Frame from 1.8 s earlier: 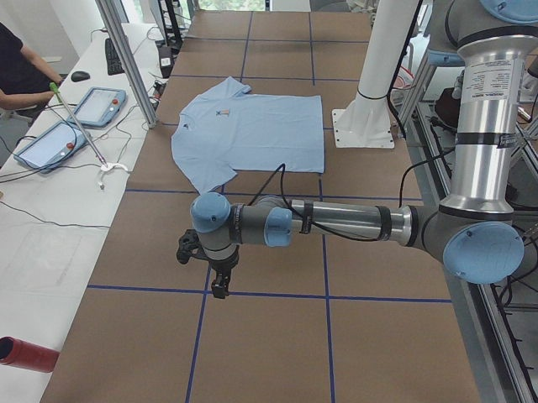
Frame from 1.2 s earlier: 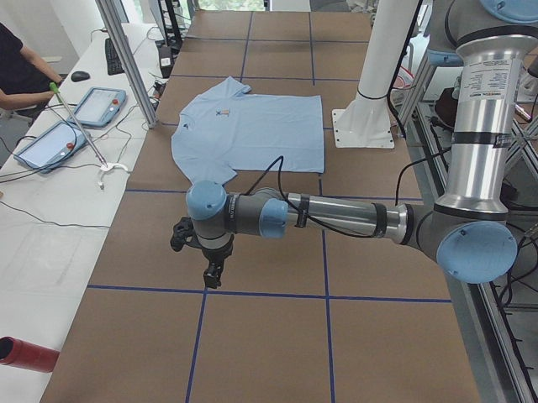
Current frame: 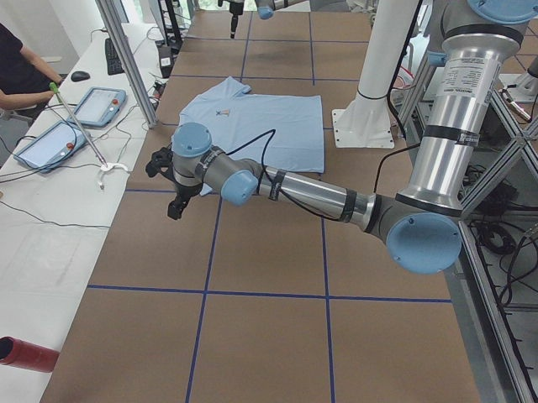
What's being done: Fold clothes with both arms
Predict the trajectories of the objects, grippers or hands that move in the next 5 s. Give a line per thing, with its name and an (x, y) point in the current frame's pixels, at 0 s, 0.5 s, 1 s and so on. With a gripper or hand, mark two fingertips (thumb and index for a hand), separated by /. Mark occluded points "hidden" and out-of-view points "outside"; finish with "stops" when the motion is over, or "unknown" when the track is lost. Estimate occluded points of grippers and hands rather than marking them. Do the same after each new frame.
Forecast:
robot's left gripper: (178, 217)/(194, 195) (180, 209)/(194, 187) (180, 208)/(194, 186) (181, 209)/(195, 187) (181, 210)/(196, 187) (182, 211)/(196, 188) (182, 212)/(196, 189) (182, 213)/(196, 190) (182, 213)/(196, 190) (180, 211)/(194, 188) (180, 191)/(189, 169)
robot's right gripper: (233, 40)/(234, 35) (232, 65)/(233, 60) (230, 77)/(231, 71) (232, 81)/(232, 75) (231, 83)/(232, 78) (230, 82)/(230, 81) (229, 80)/(229, 80) (225, 92)/(225, 91) (211, 105)/(211, 105) (210, 110)/(211, 103) (218, 101)/(221, 91)

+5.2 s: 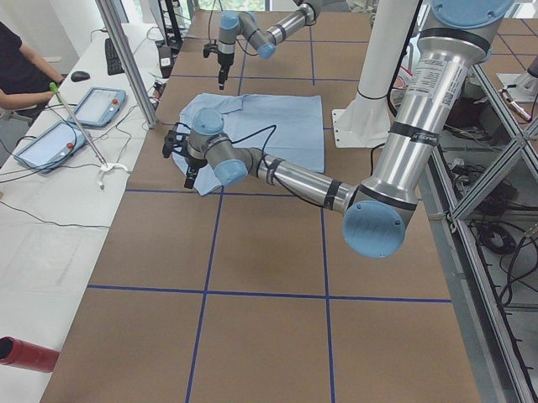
robot's left gripper: (187, 186)/(194, 165) (204, 185)/(204, 166) (200, 195)/(199, 178) (197, 200)/(198, 184) (197, 198)/(198, 182) (199, 198)/(200, 183) (200, 198)/(201, 183) (200, 198)/(201, 185) (200, 195)/(201, 187) (202, 187)/(202, 186) (203, 171)/(203, 170)
robot's right gripper: (222, 91)/(226, 82) (226, 71)/(230, 62) stops

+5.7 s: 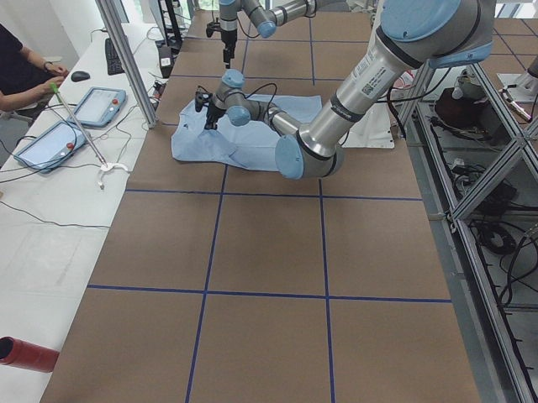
hand on the left: (58, 81)/(64, 79) (36, 55)/(41, 52) (21, 35)/(26, 32) (70, 68)/(76, 70) outside outside outside outside outside outside outside
hand on the right: (63, 75)/(68, 73) (42, 47)/(44, 43) (27, 24)/(27, 20) (77, 56)/(82, 55) outside outside outside outside outside outside outside
robot's left gripper: (208, 129)/(207, 129) (213, 133)/(212, 124) (205, 136)/(204, 120) (186, 151)/(187, 135) (179, 154)/(180, 139) (177, 156)/(178, 145) (174, 152)/(174, 151) (165, 153)/(165, 152) (163, 156)/(165, 149) (167, 154)/(171, 139) (189, 148)/(194, 132)

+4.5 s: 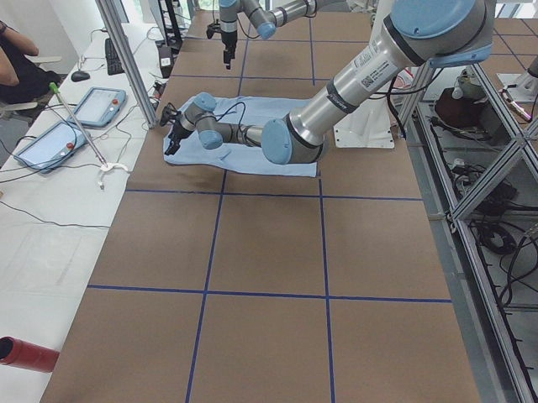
hand on the left: outside outside outside outside outside outside outside outside (47, 72)/(53, 76) (51, 81)/(56, 84) (50, 83)/(56, 85)
robot's left gripper: (167, 154)/(170, 139) (189, 148)/(193, 132) (211, 151)/(216, 133) (235, 163)/(240, 145) (242, 166)/(250, 149) (243, 165)/(250, 148) (243, 164)/(250, 147) (241, 164)/(249, 147) (240, 164)/(247, 147) (252, 167)/(257, 150) (286, 171)/(287, 154)
robot's right gripper: (230, 70)/(234, 61) (238, 67)/(242, 58) (261, 68)/(264, 60) (286, 80)/(288, 72) (307, 98)/(308, 88) (311, 105)/(312, 96) (311, 106)/(312, 98) (311, 105)/(312, 101) (311, 102)/(311, 102) stops

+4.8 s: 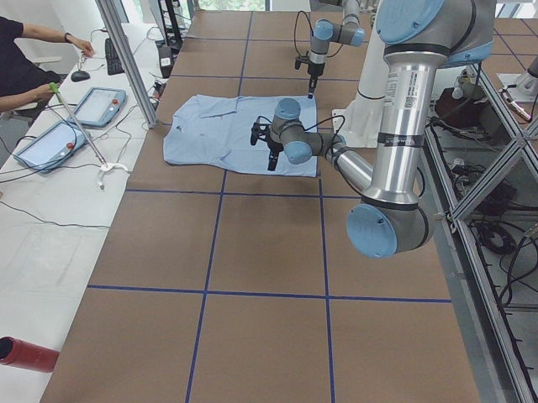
hand on the left: (52, 86)/(58, 88) (48, 79)/(54, 83) (44, 73)/(51, 77) (39, 66)/(47, 71) (27, 45)/(29, 46) (15, 24)/(12, 22) (20, 27)/(17, 25) (39, 49)/(41, 50) (54, 70)/(61, 74) (53, 89)/(58, 92) (53, 89)/(58, 92)
hand on the right: (85, 54)/(90, 56) (71, 51)/(77, 52) (58, 48)/(64, 47) (45, 44)/(50, 43) outside outside outside outside (61, 72)/(65, 73) outside outside
robot's left gripper: (270, 170)/(273, 152) (296, 173)/(296, 157) (303, 178)/(302, 162) (306, 179)/(306, 164) (310, 180)/(310, 166) (311, 178)/(311, 170) (312, 175)/(311, 169) (314, 174)/(313, 168) (315, 175)/(315, 169) (314, 170)/(314, 169) (315, 156)/(315, 156)

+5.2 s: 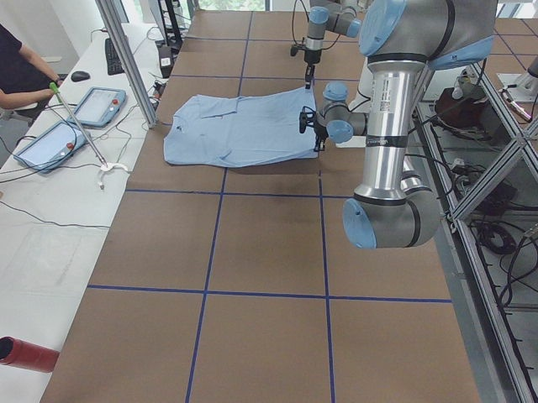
light blue shirt: (242, 129) (253, 127) (263, 125) (267, 124) (256, 128) (251, 128) (246, 128) (243, 128) (241, 128) stops
robot's left gripper: (316, 151)/(316, 151) (333, 138)/(333, 137) (348, 126)/(348, 126) (337, 126)/(337, 126) (289, 131)/(289, 131) (266, 131)/(266, 130) (235, 140)/(235, 140) (218, 146)/(218, 146) (209, 150)/(209, 150) (203, 152)/(203, 152) (203, 151)/(203, 151)
robot's right gripper: (308, 90)/(308, 90) (323, 74)/(323, 74) (332, 66)/(332, 65) (322, 68)/(322, 68) (288, 73)/(288, 72) (256, 69)/(256, 68) (240, 76)/(240, 76) (229, 79)/(229, 79) (226, 81)/(226, 81) stops

